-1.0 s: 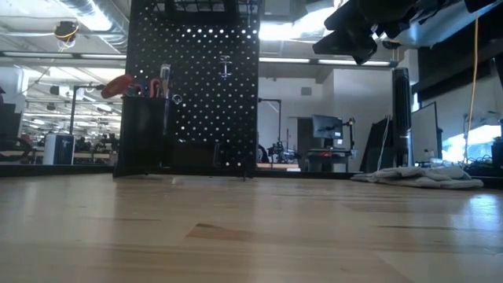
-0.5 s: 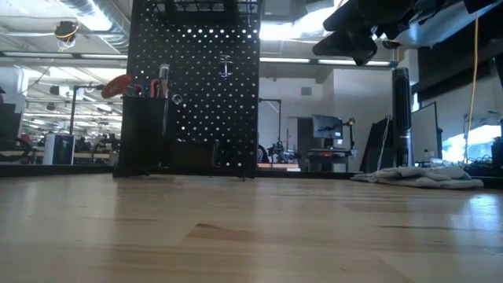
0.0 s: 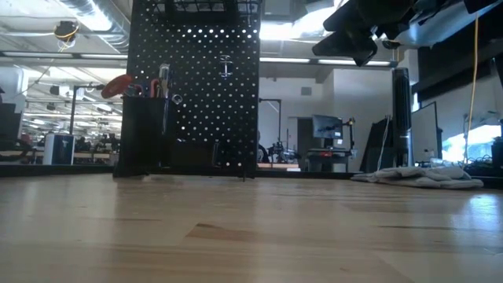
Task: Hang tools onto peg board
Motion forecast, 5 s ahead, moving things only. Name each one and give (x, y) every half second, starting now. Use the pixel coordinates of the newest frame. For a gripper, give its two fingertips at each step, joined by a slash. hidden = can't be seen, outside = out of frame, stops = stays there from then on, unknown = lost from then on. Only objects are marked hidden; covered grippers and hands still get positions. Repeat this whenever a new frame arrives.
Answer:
robot's left gripper: outside outside outside outside (141, 14)/(140, 14) (134, 32)/(134, 32) (134, 38)/(133, 38) (136, 77)/(136, 76) (130, 68)/(130, 68) stops
robot's right gripper: (324, 28)/(315, 51) outside/(321, 28) outside outside (367, 11)/(367, 12) (394, 23)/(393, 23) (405, 47)/(405, 48) (404, 57)/(404, 57) (405, 64)/(405, 65) stops

